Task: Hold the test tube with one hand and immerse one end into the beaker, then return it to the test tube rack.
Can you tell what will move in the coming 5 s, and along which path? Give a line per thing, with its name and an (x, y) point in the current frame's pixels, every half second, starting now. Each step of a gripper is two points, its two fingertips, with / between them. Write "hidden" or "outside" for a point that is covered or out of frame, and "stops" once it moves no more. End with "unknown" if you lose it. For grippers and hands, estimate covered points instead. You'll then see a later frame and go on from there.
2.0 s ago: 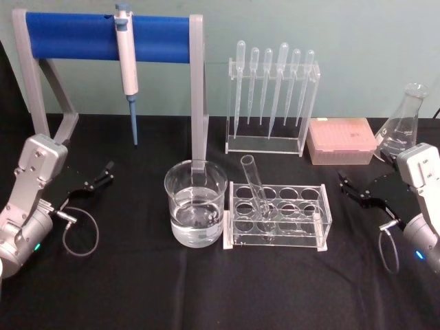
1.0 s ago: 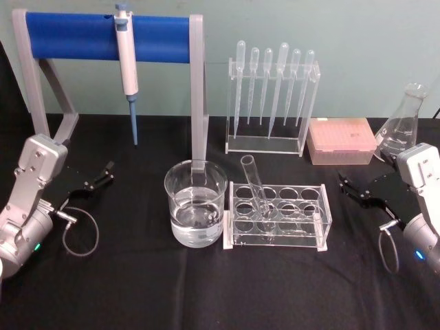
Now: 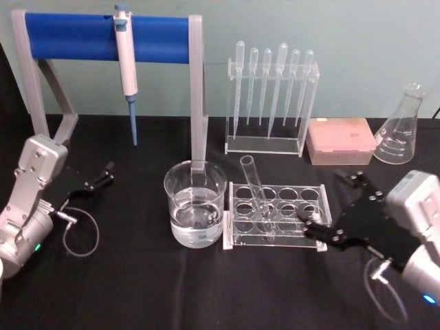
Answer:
glass test tube: (258, 194) (258, 194) (258, 194) (258, 194) (266, 181) (274, 159) (277, 152) stops
robot's right gripper: (300, 216)/(336, 177) (245, 204)/(277, 165) (231, 196)/(260, 162) (236, 185)/(252, 168) (250, 169)/(259, 162) (264, 134)/(274, 128) stops

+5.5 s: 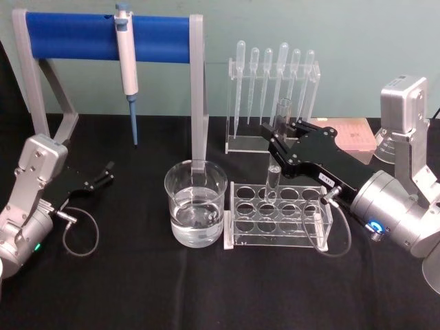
glass test tube: (277, 152) (277, 152) (277, 152) (277, 152) (277, 145) (242, 116) (199, 135) (195, 179) (196, 182) stops
robot's right gripper: (265, 132)/(274, 126) (265, 132)/(274, 126) (265, 132)/(274, 126) (265, 132)/(274, 126) (265, 128)/(275, 122) (228, 96)/(237, 89) (183, 120)/(192, 113) (181, 166)/(189, 159) stops

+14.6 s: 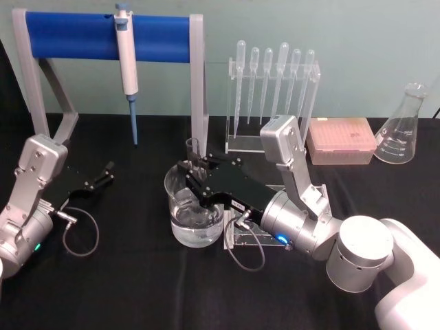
glass test tube: (196, 184) (196, 184) (196, 184) (196, 184) (199, 139) (248, 107) (269, 154) (268, 172) (262, 184) (258, 182) (258, 182)
robot's right gripper: (182, 169)/(190, 162) (182, 169)/(190, 162) (182, 169)/(190, 162) (182, 169)/(190, 162) (185, 118)/(194, 110) (236, 89)/(246, 82) (259, 141)/(268, 134) (254, 155)/(263, 148) (247, 173)/(255, 165) (245, 185)/(261, 171) (296, 195)/(335, 170)

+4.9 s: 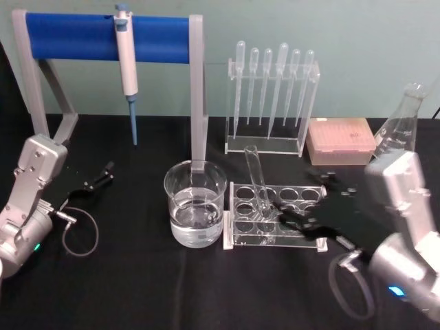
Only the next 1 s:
robot's right gripper: (273, 203)/(305, 177) (355, 184)/(400, 172) (346, 200)/(388, 189)

